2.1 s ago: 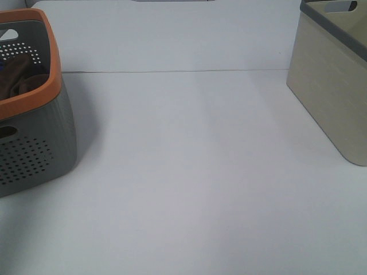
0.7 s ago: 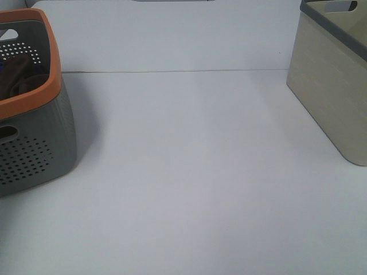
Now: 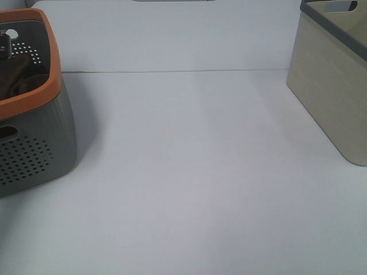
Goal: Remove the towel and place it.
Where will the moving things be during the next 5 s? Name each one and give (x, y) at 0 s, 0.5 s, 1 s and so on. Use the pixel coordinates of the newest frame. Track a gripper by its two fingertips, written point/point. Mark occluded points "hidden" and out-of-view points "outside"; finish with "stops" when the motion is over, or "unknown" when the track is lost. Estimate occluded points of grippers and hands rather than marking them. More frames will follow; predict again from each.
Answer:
brown towel: (17, 81) (17, 81) (17, 81) (17, 81) (16, 81) (10, 79) (10, 70) (39, 50) (121, 57) (203, 83) (235, 103)
right gripper: outside outside outside outside outside outside outside outside outside (324, 90)/(357, 41) (308, 65)/(334, 16)

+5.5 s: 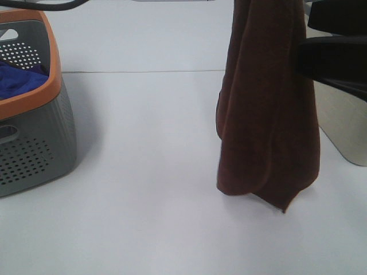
brown towel: (270, 103) (254, 94) (243, 89) (248, 101) (239, 95) (245, 96) (243, 95) (246, 96) (246, 96) (241, 97) (237, 97)
right gripper: (298, 57)/(309, 15) (286, 73)/(296, 41) (275, 89)/(282, 66) (248, 116)/(262, 96) (213, 156)/(236, 131) (209, 164)/(232, 141) (211, 174)/(234, 150) (216, 182)/(237, 156) (220, 179)/(237, 157) (224, 167)/(235, 152) (228, 155)/(233, 148)

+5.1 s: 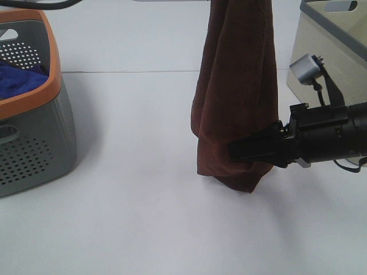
brown towel: (236, 97) (234, 88) (231, 80) (230, 76) (218, 49) (204, 57) (205, 83) (206, 110) (208, 134) (208, 149) (208, 159)
left gripper: outside outside outside outside (161, 9)/(164, 6) (167, 33)/(170, 30) (154, 72)/(158, 69) (140, 111)/(143, 109) (128, 143)/(132, 140) (123, 151)/(128, 149) (123, 156)/(128, 154)
right gripper: (229, 151)/(232, 147) (262, 124)/(265, 118) (283, 94)/(285, 87) (284, 60)/(285, 55) (261, 5)/(262, 1) (251, 29)/(251, 25) (257, 73)/(259, 70) (265, 118)/(267, 116) (269, 154)/(276, 153) (266, 169)/(285, 166) (264, 176)/(291, 172)

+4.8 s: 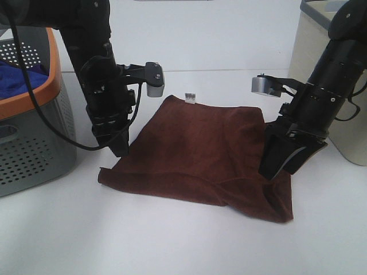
left gripper: (120, 156)/(125, 154) (128, 156)/(133, 154) (151, 130)/(156, 127) (172, 37)/(179, 32) outside outside outside outside outside outside outside
right gripper: (264, 177)/(291, 173) (264, 175)/(292, 171) (268, 133)/(301, 127) (306, 24)/(361, 20) outside outside outside outside outside outside outside

